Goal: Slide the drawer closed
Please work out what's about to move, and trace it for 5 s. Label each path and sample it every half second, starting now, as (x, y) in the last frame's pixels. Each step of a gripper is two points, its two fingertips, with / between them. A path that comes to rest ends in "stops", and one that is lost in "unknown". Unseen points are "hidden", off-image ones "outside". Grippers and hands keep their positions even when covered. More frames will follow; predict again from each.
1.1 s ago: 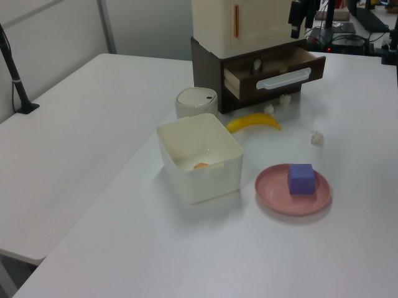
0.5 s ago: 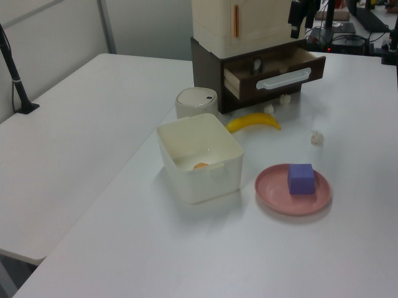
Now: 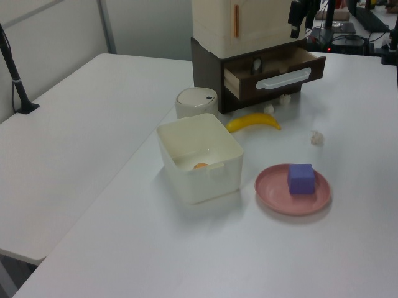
dark brown drawer with white handle: (274, 71) (274, 71) (274, 71) (274, 71) (274, 71) (274, 71) (274, 71) (272, 69) (265, 63) (262, 61) (261, 59)
gripper: (308, 29)/(295, 38) (308, 28)/(295, 38) (308, 28)/(295, 38) (309, 37)/(302, 41) (311, 55)/(311, 55) (300, 81)/(300, 81) (293, 101)/(293, 101) (284, 103)/(284, 103) (282, 86)/(282, 86) (281, 79)/(281, 79) (282, 75)/(282, 75)

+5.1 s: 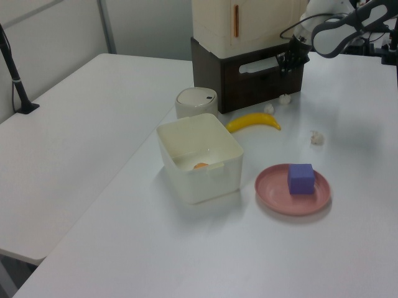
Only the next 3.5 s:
gripper: (282, 75)/(282, 75) (285, 85)/(285, 85) (293, 71)/(293, 71) (297, 47)/(297, 47) (311, 24)/(310, 24) (312, 23)/(299, 28) (300, 37)/(290, 45) (303, 34)/(291, 42)

